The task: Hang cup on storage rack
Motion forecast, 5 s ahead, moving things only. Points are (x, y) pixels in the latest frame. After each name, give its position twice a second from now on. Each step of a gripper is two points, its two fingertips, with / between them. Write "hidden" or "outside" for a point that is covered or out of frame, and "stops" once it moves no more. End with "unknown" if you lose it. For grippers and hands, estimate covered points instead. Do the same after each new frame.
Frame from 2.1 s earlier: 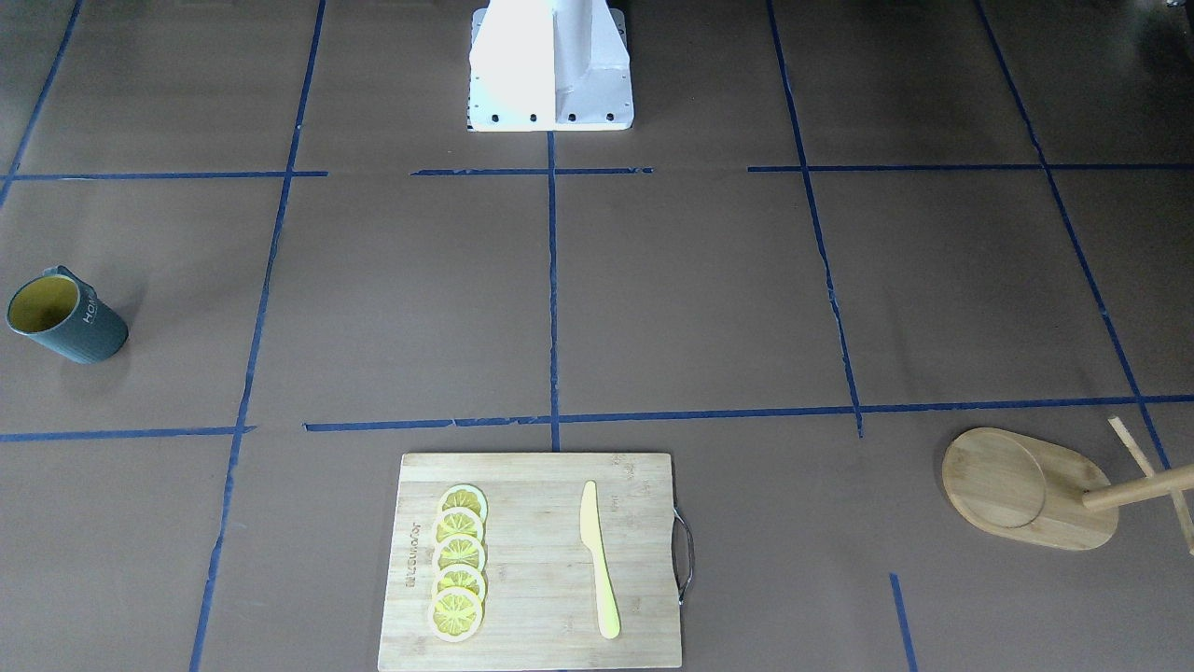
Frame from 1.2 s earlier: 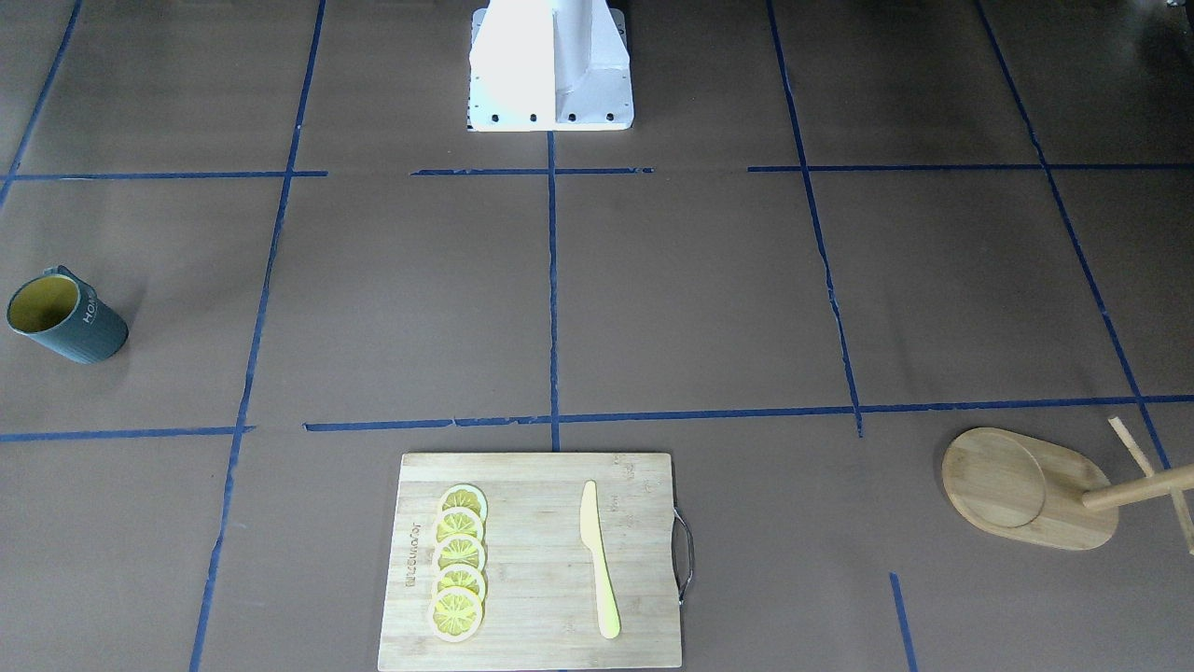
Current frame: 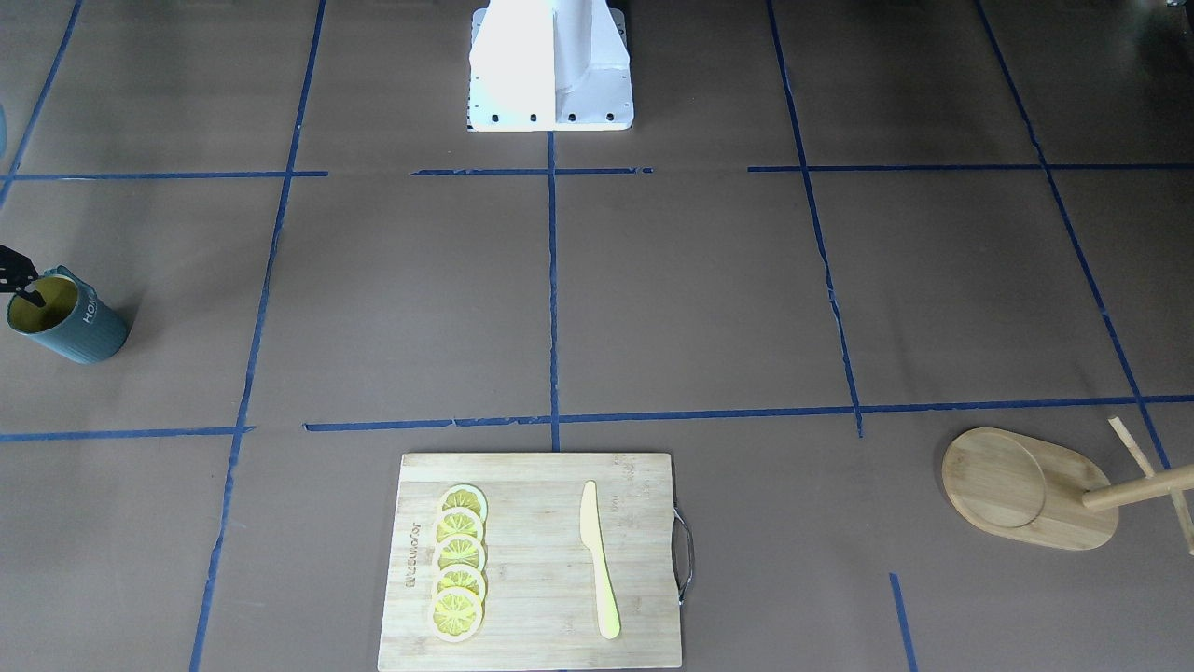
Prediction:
blue mug: (67, 315) (67, 315) (71, 315) (83, 312) (95, 310) (222, 305) (357, 298) (440, 287) (524, 276) (550, 273) (552, 273)
robot's right gripper: (42, 295)/outside (73, 301)/(10, 340) (66, 316)/(39, 333) (47, 328)/(44, 330) (63, 320)/(60, 321) (183, 306)/(180, 306) (344, 290)/(341, 289) (477, 266)/(474, 265) (523, 256)/(520, 254) (532, 255)/(529, 254) (549, 260)/(517, 246)

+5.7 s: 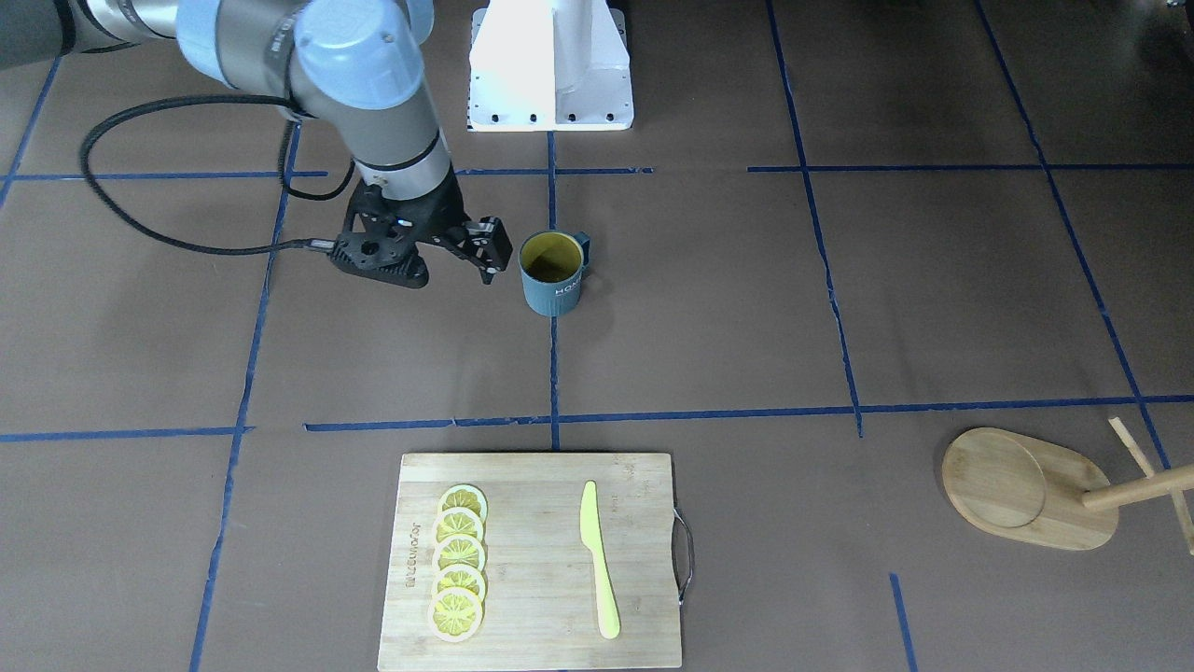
robot's left gripper: outside outside outside outside/(1166, 211) (1091, 272)/(1026, 227) (872, 304)/(814, 256) (725, 284)/(676, 240) (640, 261)/(597, 222) (607, 270)/(565, 231) (603, 276)/(565, 242) (590, 279)/(558, 249)
robot's right gripper: (491, 272)/(420, 255) (266, 324)/(182, 327) outside outside outside stops

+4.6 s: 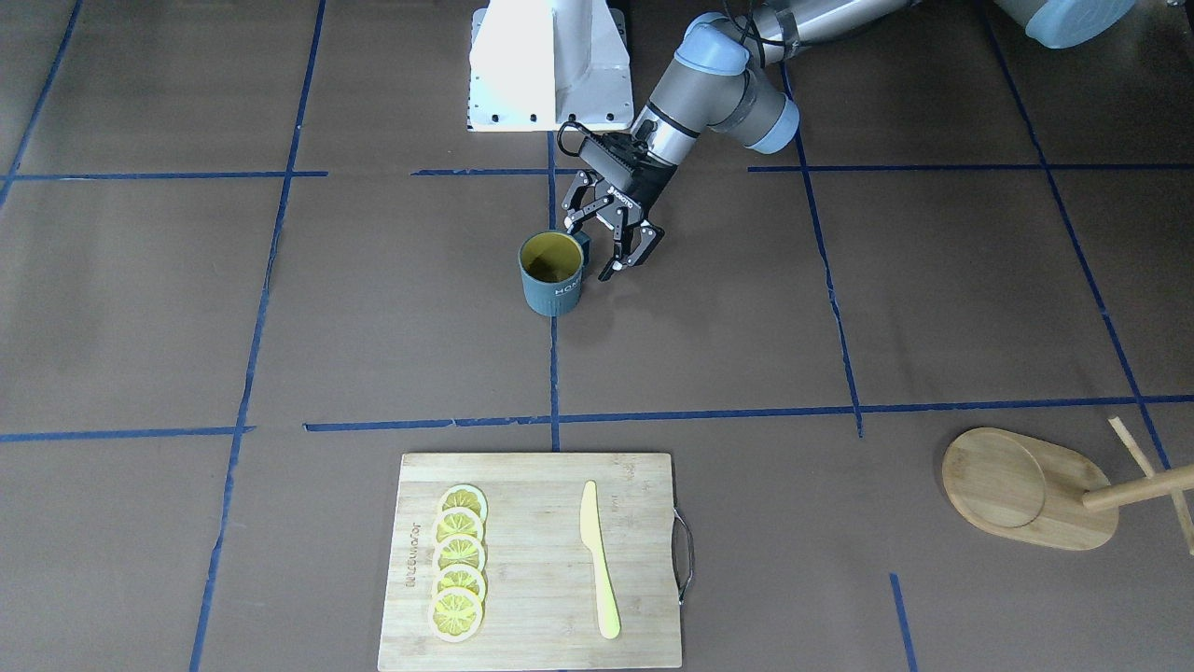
blue mug: (554, 273) (553, 275) (552, 277) (550, 280) (655, 325) (764, 371) (873, 418) (974, 424) (1073, 427) (1116, 436) (1135, 449)
robot's left gripper: (601, 277)/(564, 243) (590, 279)/(558, 250) (581, 280)/(564, 263) (574, 274)/(563, 265) (606, 299)/(592, 292) (678, 339)/(668, 337) (823, 377)/(824, 384) (933, 389)/(948, 399) (1042, 383)/(1063, 389) (1099, 366)/(1122, 370) (1137, 383)/(1161, 388)

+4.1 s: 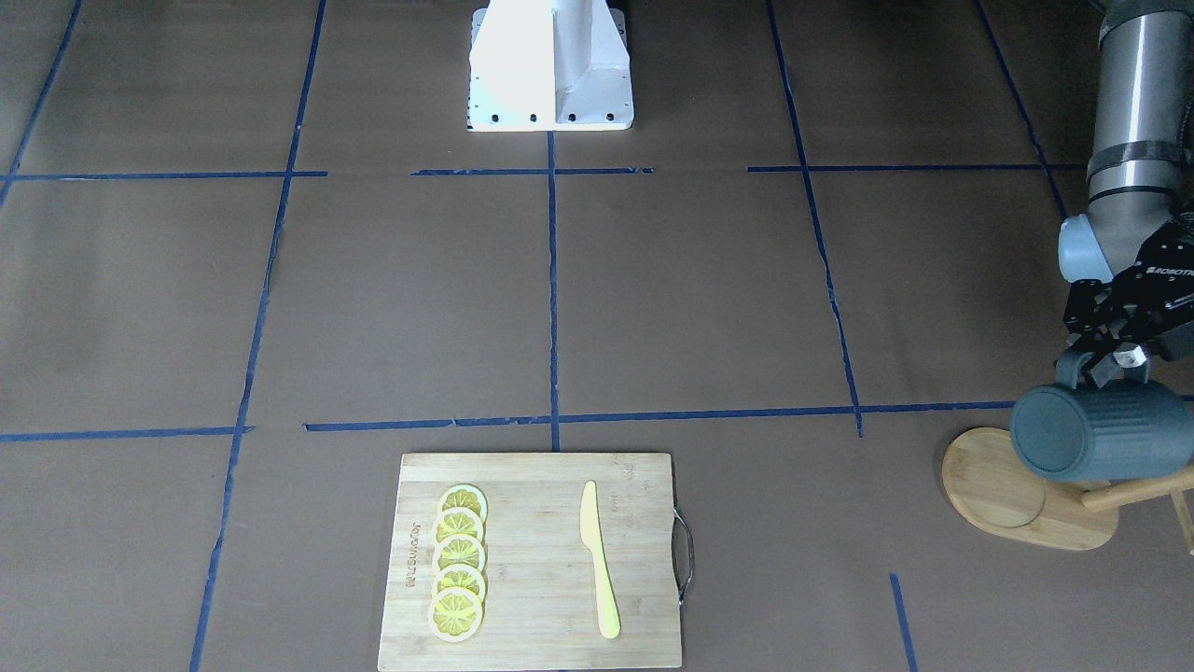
blue mug: (1103, 427) (1121, 440) (1140, 453) (1155, 466) (1157, 477) (1161, 470) (1165, 464) (1166, 469) (1166, 482) (1166, 495) (1163, 492)
robot's left gripper: (1060, 375)/(1082, 380) (1111, 370)/(1135, 375) (1144, 391)/(1168, 396) (1147, 421)/(1173, 427) (1152, 429)/(1177, 434) (1160, 418)/(1185, 424) (1164, 418)/(1187, 423) (1145, 412)/outside (1119, 382)/outside (1099, 312)/(1171, 316) (1154, 264)/(1181, 241)

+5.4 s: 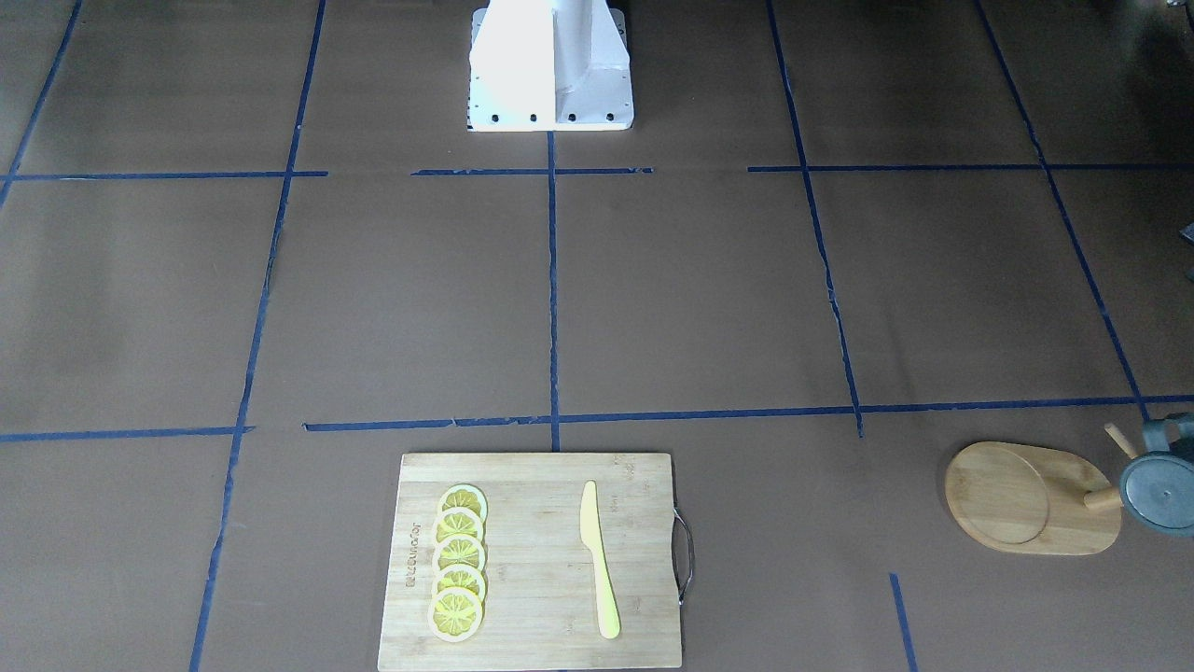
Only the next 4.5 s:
robot's left gripper: outside/(1186, 246) outside outside outside outside outside outside outside outside outside

